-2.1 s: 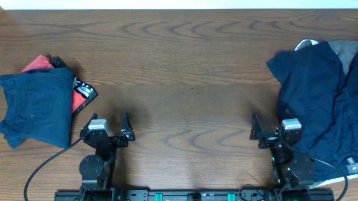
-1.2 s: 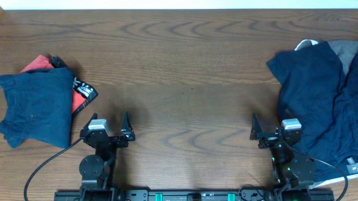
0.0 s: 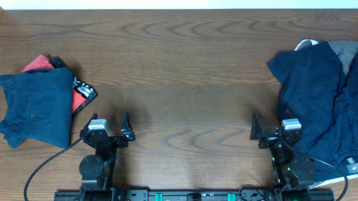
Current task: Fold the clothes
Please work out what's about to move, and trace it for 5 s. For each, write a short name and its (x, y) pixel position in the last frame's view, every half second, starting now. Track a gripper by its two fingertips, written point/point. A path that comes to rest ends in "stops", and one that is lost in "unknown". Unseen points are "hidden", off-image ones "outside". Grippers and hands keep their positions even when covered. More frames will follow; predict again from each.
navy blue shorts: (323, 109) (323, 109) (323, 109) (323, 109) (323, 109) (323, 109) (323, 103) (319, 98) (314, 94) (284, 87) (253, 79)
grey shorts: (327, 111) (327, 111) (327, 111) (327, 111) (327, 111) (327, 111) (325, 109) (323, 108) (321, 108) (319, 107) (316, 107)
robot's left gripper: (97, 115)/(126, 113) (97, 115)/(126, 113) (98, 115)/(126, 113) (97, 107)/(125, 102) (102, 111)/(129, 105) (102, 111)/(129, 106) (102, 111)/(129, 106) (102, 109)/(129, 103) (102, 108)/(129, 102) (101, 96)/(128, 91) (100, 95)/(128, 90)
robot's right gripper: (255, 114)/(285, 111) (255, 114)/(285, 111) (254, 114)/(285, 111) (262, 106)/(294, 108) (267, 102)/(292, 103) (279, 112)/(284, 112) (293, 97)/(293, 97) (326, 71)/(326, 71) (336, 50)/(336, 50) (240, 61)/(240, 61) (214, 70)/(227, 69)

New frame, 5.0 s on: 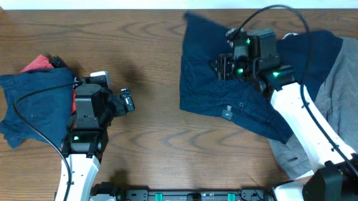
navy blue shorts: (253, 79) (253, 79) (253, 79) (253, 79) (223, 73) (191, 69) (173, 70) (169, 70) (167, 84) (161, 90) (156, 94)
grey shorts: (316, 107) (316, 107) (316, 107) (316, 107) (302, 107) (289, 107) (285, 107) (284, 107) (296, 106) (316, 116) (322, 121)
robot's left gripper: (100, 95)/(128, 90) (112, 100)/(135, 90) (156, 104)/(178, 99) (182, 104)/(194, 101) (164, 81)/(165, 81) (100, 80)/(114, 62) (146, 110)/(165, 97) (166, 128)/(180, 120) (155, 143)/(166, 137) (123, 141)/(132, 132) (115, 147)/(124, 138)
robot's right gripper: (211, 65)/(224, 64) (262, 91)/(292, 97) (280, 99)/(308, 112) (279, 101)/(307, 113) (279, 101)/(307, 113) (277, 101)/(303, 112) (262, 99)/(263, 99) (233, 106)/(233, 106) (274, 96)/(281, 98) (314, 107)/(324, 116) (247, 70)/(264, 75)

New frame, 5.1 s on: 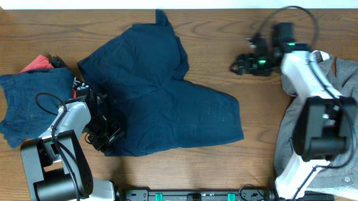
navy blue shorts: (155, 95) (155, 95) (157, 94) (166, 94) (181, 96) (187, 97) stops
robot's left gripper: (114, 148)/(124, 139) (114, 149)/(124, 139) (114, 149)/(124, 139) (114, 148)/(124, 138) (113, 148)/(124, 138) (112, 148)/(124, 136) (109, 142)/(125, 130) (115, 158)/(128, 142) (122, 160)/(133, 145) (125, 147)/(131, 137) (125, 143)/(131, 134)
robot's right gripper: (230, 68)/(247, 70) (184, 58)/(200, 59) (183, 61)/(183, 61) (201, 46)/(201, 46) (233, 64)/(250, 69) (250, 83)/(267, 89) (246, 93)/(268, 108) (234, 149)/(251, 168) (229, 163)/(242, 184) (233, 166)/(242, 185) (235, 162)/(242, 180)

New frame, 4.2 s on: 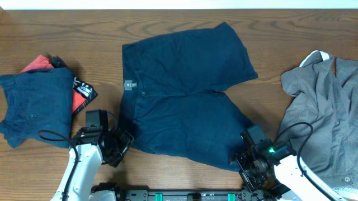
navy blue shorts: (187, 97) (187, 96) (186, 95) (186, 96) (183, 90) (182, 80) (182, 71) (176, 65) (171, 64) (182, 70) (193, 74)
robot's left gripper: (123, 156)/(133, 140) (125, 145)/(131, 135) (125, 143)/(131, 133) (128, 139)/(129, 138) (128, 138)/(128, 138) (117, 104)/(118, 103) (110, 69)/(111, 68) (101, 57)/(111, 47) (104, 79)/(117, 67) (101, 89)/(115, 77) (109, 84)/(126, 73)
robot's right gripper: (231, 165)/(242, 186) (234, 165)/(242, 183) (237, 158)/(243, 175) (248, 156)/(248, 156) (261, 137)/(261, 137) (268, 82)/(268, 82) (252, 44)/(252, 44) (234, 35)/(248, 42) (221, 71)/(229, 72) (225, 87)/(231, 87) (261, 106)/(264, 107)

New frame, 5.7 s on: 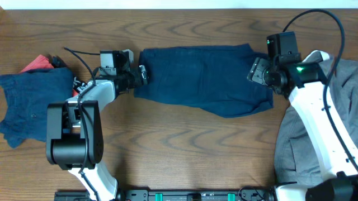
navy blue shorts: (206, 79) (207, 80) (194, 85) (185, 95) (190, 92) (194, 92) (186, 94) (184, 96) (184, 97) (185, 99) (188, 107)
robot's left gripper: (134, 79)/(150, 74) (147, 88)/(147, 88) (142, 83)/(143, 82) (142, 76)/(143, 75) (148, 77)/(148, 76) (148, 77)/(149, 77) (179, 78)/(180, 77) (185, 83)/(193, 82) (166, 72)/(175, 71) (158, 100)/(166, 99) (161, 135)/(170, 134)
robot's right gripper: (254, 71)/(275, 80) (250, 79)/(251, 80) (196, 104)/(196, 104) (152, 118)/(153, 118) (207, 106)/(208, 106) (235, 108)/(237, 108) (206, 109)/(207, 109) (210, 118)/(213, 118) (241, 76)/(246, 77) (197, 108)/(204, 108) (209, 120)/(215, 121)

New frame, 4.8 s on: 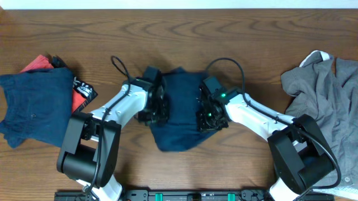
navy blue shorts: (181, 109) (199, 104) (199, 104) (201, 104) (140, 66) (67, 67) (55, 77) (57, 84) stops
robot's left gripper: (159, 124)/(167, 123) (158, 106)/(176, 105) (153, 82)/(173, 81) (178, 98)/(178, 98) (127, 63)/(127, 63) (44, 65)/(45, 65) (15, 97)/(21, 86) (32, 80)/(44, 60) (126, 93)/(149, 86) (113, 124)/(141, 119) (98, 132)/(129, 132)
robot's right gripper: (199, 129)/(205, 129) (228, 93)/(237, 93) (223, 85)/(235, 85) (226, 90)/(237, 89) (232, 87)/(243, 87) (233, 86)/(245, 86) (232, 86)/(246, 86) (224, 82)/(246, 82) (227, 69)/(252, 74) (247, 96)/(274, 105) (254, 112)/(284, 118)

